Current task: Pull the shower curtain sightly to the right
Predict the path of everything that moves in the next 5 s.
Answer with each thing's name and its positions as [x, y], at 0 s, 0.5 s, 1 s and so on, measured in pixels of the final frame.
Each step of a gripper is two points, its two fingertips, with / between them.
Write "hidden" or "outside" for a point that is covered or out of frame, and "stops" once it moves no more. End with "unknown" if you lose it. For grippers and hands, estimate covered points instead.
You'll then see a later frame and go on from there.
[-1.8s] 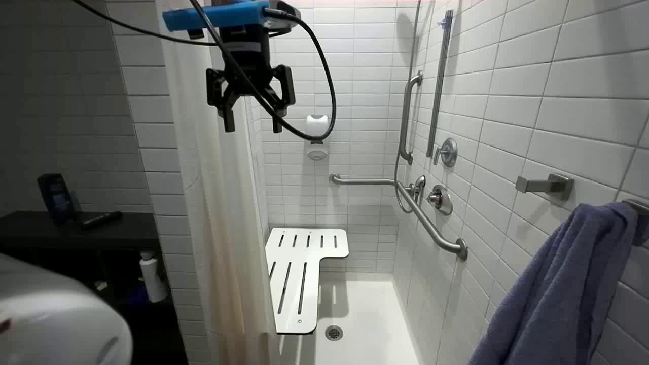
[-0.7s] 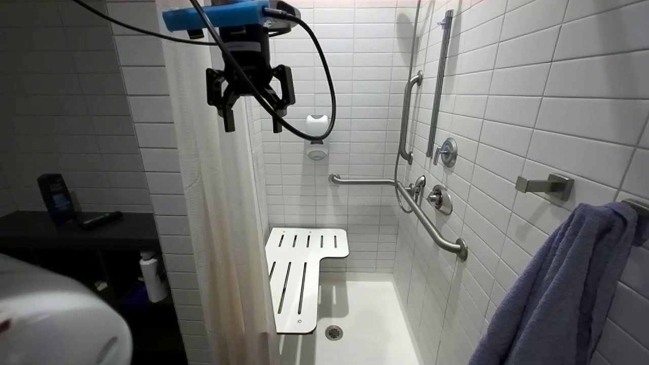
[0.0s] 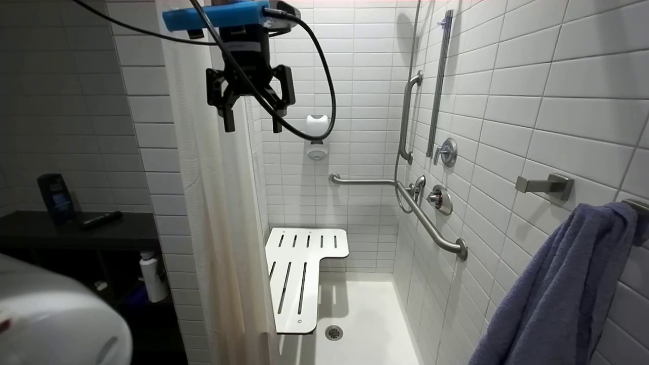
gripper: [277, 134]/[233, 133] [277, 134]/[233, 133] [277, 134]/[233, 133] [282, 131]/[238, 131] [295, 123]/[252, 128] [289, 115]/[250, 122] [268, 104]/[231, 111] [261, 97]/[227, 106] [263, 98]/[228, 107] [257, 93]/[225, 105] [249, 93]/[220, 108]

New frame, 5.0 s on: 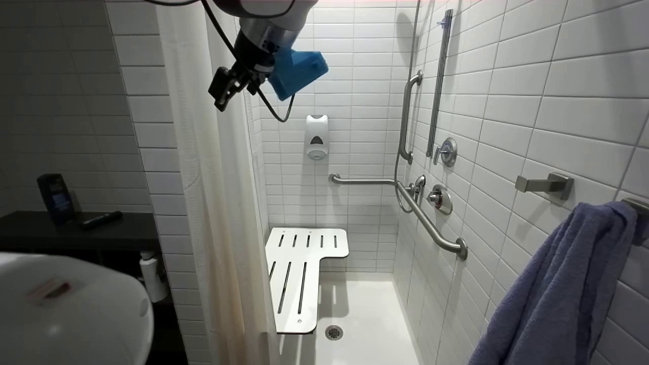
gripper: [249, 93]/[220, 108] [226, 76]/[192, 85] [224, 60]/[185, 62] [241, 58]/[203, 60] [256, 42]/[216, 39] [250, 48]/[211, 48] [237, 46]/[197, 45] [233, 46]/[193, 44] [234, 44]/[194, 41] [234, 33]/[193, 25] [233, 16]/[193, 5]

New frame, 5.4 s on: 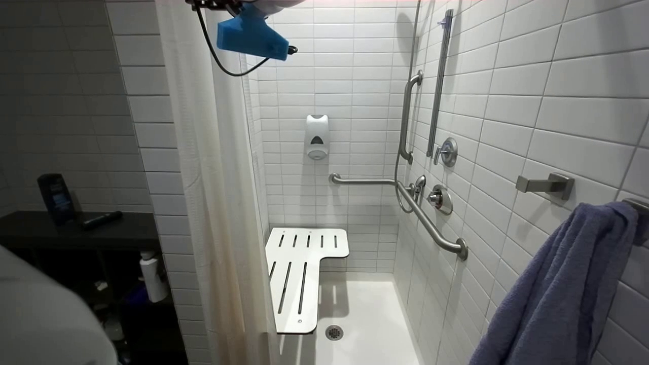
white shower curtain: [220, 174] [220, 174] [220, 174] [219, 176] [218, 178] [219, 179] [229, 179] [239, 178] [250, 177] [263, 175] [278, 175]
gripper: [233, 17]/[193, 5] [231, 25]/[193, 14] [236, 24]/[202, 16] [245, 22]/[213, 16] [233, 21]/[215, 19] [221, 19]/[220, 19] [236, 18]/[235, 18] [265, 14]/[264, 14] [292, 10]/[291, 10] [315, 6]/[315, 6] [333, 2]/[332, 2]

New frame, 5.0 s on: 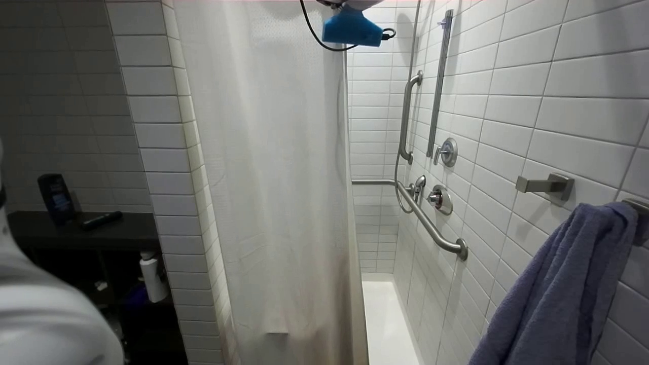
white shower curtain: [278, 175] [276, 176] [266, 174] stops
gripper: [333, 2]/[332, 2] outside outside [328, 0]/outside outside [322, 1]/[291, 1] [323, 2]/[292, 1] [323, 2]/[292, 1] [324, 2]/[293, 2] outside outside

